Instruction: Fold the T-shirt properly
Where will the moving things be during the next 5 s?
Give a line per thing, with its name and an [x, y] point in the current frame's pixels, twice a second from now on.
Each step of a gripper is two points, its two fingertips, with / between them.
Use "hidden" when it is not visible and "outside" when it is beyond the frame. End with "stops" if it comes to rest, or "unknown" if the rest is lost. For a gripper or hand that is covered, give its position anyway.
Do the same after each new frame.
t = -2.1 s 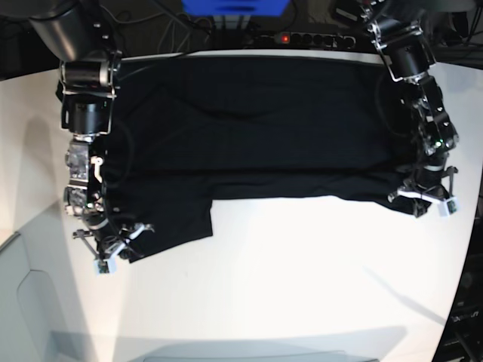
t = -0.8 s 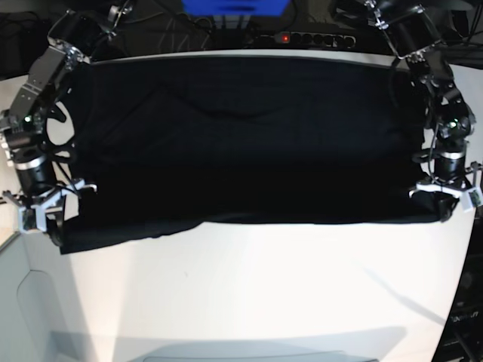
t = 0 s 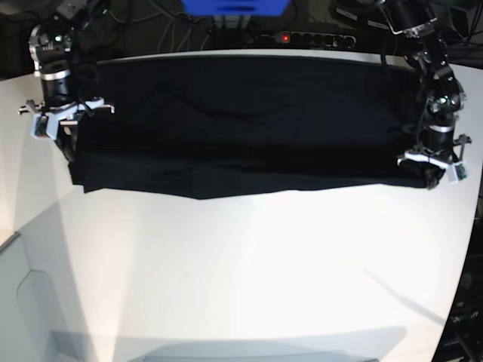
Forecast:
robot's left gripper: [429, 185]/[429, 185] [428, 171]/[427, 171] [429, 172]/[428, 172] [428, 170]/[427, 170] [427, 163]/[427, 163] [428, 164]/[427, 164] [435, 161]/[434, 161] [430, 144]/[429, 144] [428, 137]/[427, 137] [429, 133]/[424, 134] [447, 123]/[424, 128]
robot's right gripper: [74, 159]/[73, 159] [72, 116]/[71, 116] [94, 92]/[94, 92] [87, 83]/[86, 83] [92, 72]/[91, 72] [102, 58]/[101, 58] [100, 68]/[100, 68] [81, 76]/[80, 76] [83, 71]/[82, 71] [85, 73]/[84, 73] [83, 96]/[83, 96]

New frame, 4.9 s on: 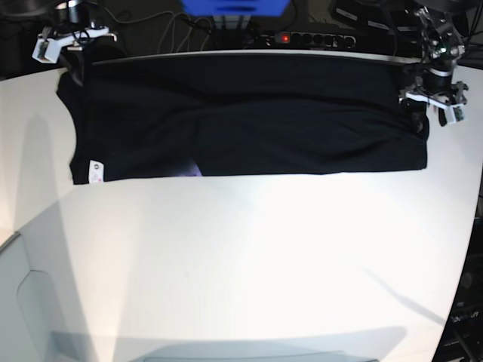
robot's left gripper: [440, 124]/[416, 129] [448, 118]/[424, 123] [455, 114]/[432, 119] [480, 118]/[458, 126] [435, 120]/[412, 126] [429, 130]/[405, 136] [445, 103]/[423, 111] [431, 107]/[409, 114] [430, 107]/[409, 116] [419, 116]/[412, 119] [414, 127]/[411, 128]
robot's right gripper: [84, 86]/[84, 86] [89, 111]/[88, 111] [82, 103]/[82, 103] [81, 97]/[66, 95] [74, 103]/[57, 99] [79, 103]/[62, 100] [83, 105]/[66, 102] [86, 106]/[69, 104] [97, 109]/[79, 108] [116, 104]/[98, 104] [120, 107]/[103, 105]

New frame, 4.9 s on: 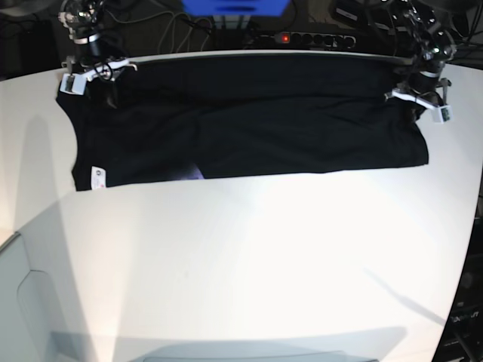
black T-shirt with sun print: [245, 118] [223, 122] [207, 124] [196, 124] stops
robot's left gripper: [409, 120]/[407, 121] [393, 158]/[390, 158] [264, 133]/[260, 131] [230, 127]/[227, 125] [224, 136]/[221, 134] [215, 132]/[212, 131] [210, 152]/[187, 136] [319, 158]/[295, 152] [228, 118]/[208, 105] [224, 114]/[205, 95] [360, 142]/[340, 136]
robot's right gripper: [120, 105]/[103, 104] [120, 107]/[104, 105] [119, 106]/[103, 104] [119, 106]/[103, 104] [119, 106]/[103, 104] [120, 106]/[103, 104] [120, 106]/[104, 104] [120, 107]/[104, 105] [119, 107]/[103, 104] [104, 118]/[84, 117] [96, 143]/[71, 141]

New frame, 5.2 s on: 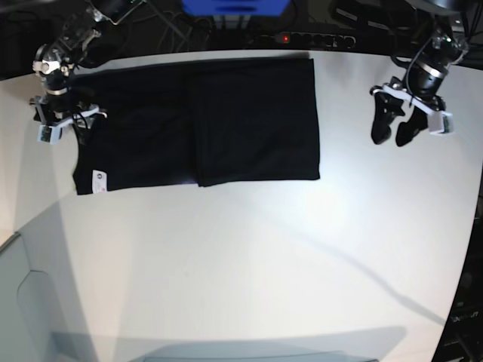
black T-shirt with sun print: [194, 124] [194, 124] [195, 124] [195, 124] [195, 124] [196, 123] [197, 121] [198, 123] [203, 126] [224, 129] [246, 131]
robot's left gripper: [396, 143]/[375, 140] [413, 139]/[394, 140] [413, 131]/[395, 133] [413, 131]/[396, 133] [413, 130]/[395, 133] [413, 131]/[396, 133] [403, 130]/[385, 132] [378, 129]/[361, 130] [314, 137]/[314, 137] [302, 148]/[302, 148] [301, 147]/[301, 147]
robot's right gripper: [86, 144]/[63, 139] [85, 142]/[64, 137] [75, 137]/[74, 137] [77, 148]/[53, 146] [97, 148]/[72, 147] [104, 146]/[81, 144] [101, 143]/[98, 143] [93, 153]/[89, 153] [130, 154]/[126, 155] [208, 150]/[204, 152] [291, 140]/[288, 143]

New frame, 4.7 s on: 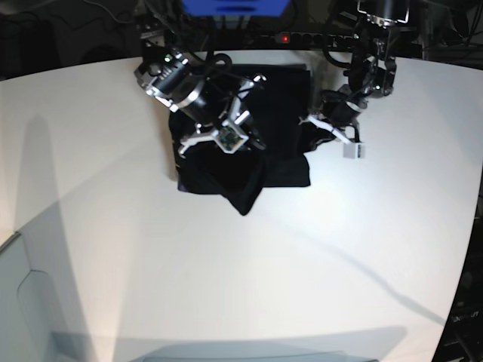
black T-shirt with sun print: [241, 131] [250, 131] [252, 130] stops
robot's left gripper: [301, 147]/[301, 147] [301, 147]/[301, 147] [308, 146]/[304, 146] [321, 139]/[309, 137] [384, 136]/[369, 136] [392, 145]/[377, 146] [401, 146]/[386, 148] [431, 146]/[418, 150] [454, 143]/[441, 149] [424, 166]/[410, 170] [336, 175]/[321, 176]
robot's right gripper: [264, 146]/[260, 149] [307, 138]/[305, 141] [305, 147]/[302, 151] [305, 134]/[294, 152] [275, 161]/[256, 180] [254, 129]/[230, 149] [296, 87]/[281, 109] [304, 81]/[290, 105] [304, 57]/[293, 78] [293, 105]/[277, 127] [226, 145]/[206, 162]

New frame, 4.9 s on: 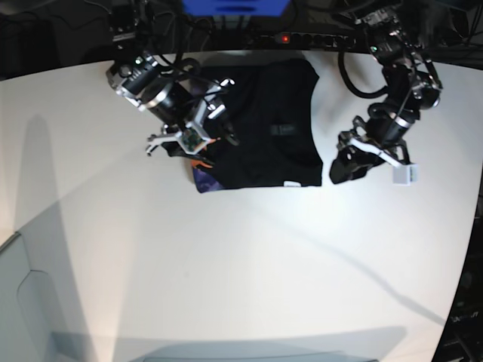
black T-shirt with sun print: [253, 127] [253, 127] [253, 127] [253, 127] [253, 127] [251, 126] [238, 138] [205, 156] [185, 161] stops
robot's left gripper: [349, 177]/[334, 179] [330, 181]/[318, 185] [372, 192]/[360, 197] [344, 139]/[326, 149] [320, 128]/[300, 135] [285, 126]/[272, 127] [283, 150]/[279, 149] [219, 173]/[216, 168] [186, 171]/[188, 165] [194, 183]/[195, 174] [193, 194]/[195, 173]
robot's right gripper: [235, 142]/[215, 159] [223, 144]/[202, 160] [210, 150]/[189, 166] [157, 169]/[131, 178] [157, 162]/[132, 172] [157, 163]/[132, 173] [133, 167]/[107, 175] [102, 161]/[76, 165] [71, 148]/[46, 147] stops

